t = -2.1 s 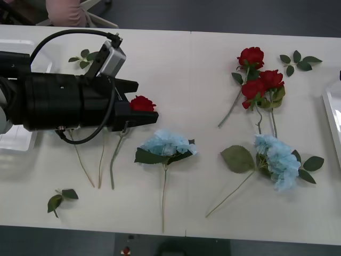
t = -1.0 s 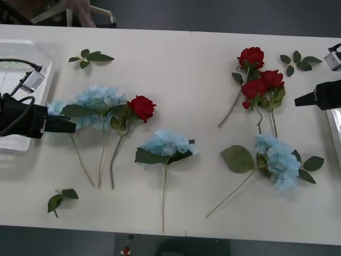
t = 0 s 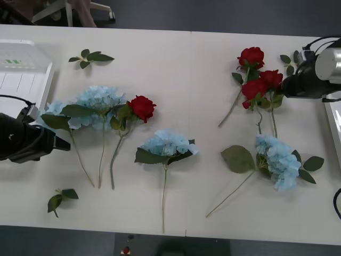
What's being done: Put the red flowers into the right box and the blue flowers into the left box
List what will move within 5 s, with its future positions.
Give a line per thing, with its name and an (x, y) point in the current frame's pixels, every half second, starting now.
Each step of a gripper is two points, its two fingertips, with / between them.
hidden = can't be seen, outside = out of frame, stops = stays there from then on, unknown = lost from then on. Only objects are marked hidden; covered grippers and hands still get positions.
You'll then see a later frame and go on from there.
red rose: (273, 100) (273, 100) (272, 100) (277, 100) (291, 95) hidden hidden hidden hidden hidden hidden
left gripper: (62, 140)/(70, 147) (65, 129)/(77, 137) (64, 133)/(82, 142) (63, 131)/(85, 141) (66, 133)/(81, 140) (69, 134)/(75, 137) (60, 121)/(63, 123) (52, 113)/(57, 120) (60, 118)/(77, 126) (63, 123)/(85, 131) (65, 128)/(89, 138)
right gripper: (278, 86)/(282, 94) (265, 95)/(277, 100) (265, 101)/(279, 106) (273, 102)/(281, 105) (291, 95)/(295, 97) outside outside outside outside outside (270, 64)/(289, 72)

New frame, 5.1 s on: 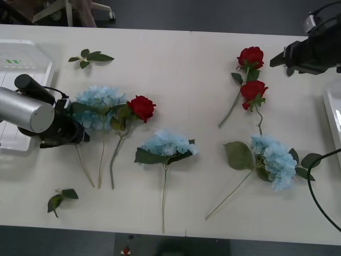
blue hydrangea: (63, 125) (64, 125) (59, 114) (27, 89) (4, 77) (4, 85) (4, 92) hidden hidden hidden (4, 94)
small green leaf sprig: (61, 200) (61, 200) (50, 200) (49, 199) (52, 199) stops
left gripper: (65, 130)/(90, 139) (70, 133)/(77, 136) (56, 122)/(59, 124) (35, 107)/(38, 109) outside outside outside outside (84, 115)/(94, 123) (87, 115)/(100, 123) (93, 115)/(112, 123)
right gripper: (270, 64)/(289, 72) (260, 88)/(278, 91) (246, 105)/(265, 105) (243, 110)/(262, 110) (245, 115)/(263, 114) outside outside outside outside outside (336, 75)/(340, 78)

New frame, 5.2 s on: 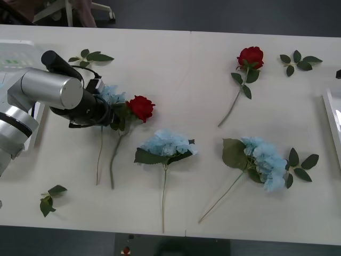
red rose: (245, 76) (245, 76) (245, 76) (245, 76) (245, 76) (245, 76) (246, 77) (259, 72) (269, 69) hidden hidden
blue hydrangea: (97, 113) (97, 113) (96, 110) (49, 81) (7, 74) (4, 99) (10, 113) (12, 117) stops
left gripper: (95, 115)/(116, 123) (99, 116)/(106, 119) (97, 113)/(100, 115) (44, 88)/(47, 90) outside outside (1, 99)/(9, 106) (33, 89)/(43, 96) (70, 86)/(83, 95) (95, 100)/(112, 110) (120, 115)/(140, 126)
right gripper: (336, 75)/(340, 78) (282, 64)/(300, 68) (246, 67)/(264, 75) (236, 72)/(255, 81) (234, 75)/(252, 84) (240, 78)/(251, 84) (243, 81)/(248, 84) (255, 80)/(259, 82) (265, 79)/(269, 81) outside outside

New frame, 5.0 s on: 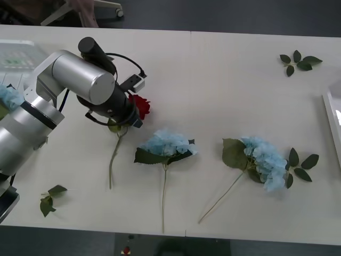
red rose: (127, 123) (127, 123) (127, 123) (127, 124) (127, 126) (128, 120) (136, 85) (163, 34) (216, 26) (225, 25) (228, 24)
left gripper: (120, 115)/(140, 126) (121, 119)/(142, 130) (120, 123)/(143, 133) (120, 125)/(139, 133) (123, 129)/(127, 131) (122, 123)/(126, 125) (132, 89)/(135, 91) (168, 31)/(171, 35) (222, 7)/(224, 11) (229, 3)/(232, 7) (232, 1)/(234, 5)
right gripper: outside outside outside outside (306, 107)/(315, 108) (258, 139)/(275, 143) (249, 153)/(263, 159) (263, 132)/(272, 128) (281, 121)/(298, 105) (274, 109)/(273, 99) (256, 88)/(254, 80)

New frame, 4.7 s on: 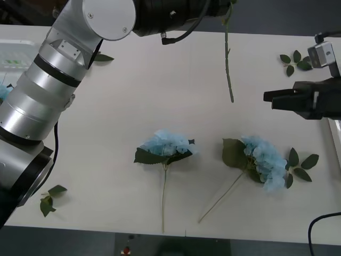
red rose: (228, 24) (228, 24) (228, 24) (228, 24) (228, 24) (242, 23) (334, 28) hidden hidden hidden hidden
left gripper: (232, 1)/(234, 5) (232, 1)/(234, 5) (233, 1)/(234, 5) (234, 0)/(232, 6) (235, 0)/(231, 6) (240, 0)/(230, 8) (222, 47)/(226, 49) (173, 123)/(179, 125) (148, 171)/(156, 175) (160, 186)/(172, 194) (164, 177)/(183, 185)
right gripper: (272, 105)/(264, 97) (246, 77)/(247, 69) (221, 68)/(218, 61) (218, 66)/(216, 61) (214, 65)/(214, 61) (228, 62)/(229, 58) (329, 87)/(330, 83) outside outside outside outside

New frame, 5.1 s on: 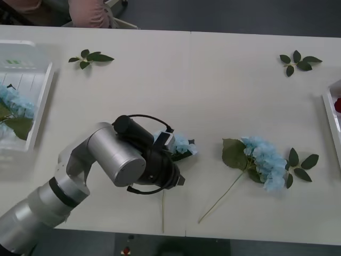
blue hydrangea: (166, 156) (166, 156) (166, 156) (168, 156) (162, 139) (122, 93) (16, 70) hidden hidden hidden hidden
blue hydrangea: (253, 165) (253, 165) (253, 165) (253, 165) (253, 165) (253, 165) (253, 165) (253, 165) (253, 165) (253, 157) (254, 145)
left gripper: (164, 174)/(184, 182) (161, 172)/(184, 180) (160, 171)/(183, 179) (161, 172)/(172, 177) (153, 158)/(157, 160) (112, 116)/(116, 119) (7, 95)/(11, 98) outside outside outside outside
right gripper: outside outside (316, 104)/(328, 100) (279, 135)/(292, 138) (249, 161)/(263, 168) (232, 174)/(251, 182) (222, 177)/(244, 186) (225, 177)/(243, 185) (230, 178)/(242, 184) (239, 173)/(243, 176) (246, 163)/(249, 166)

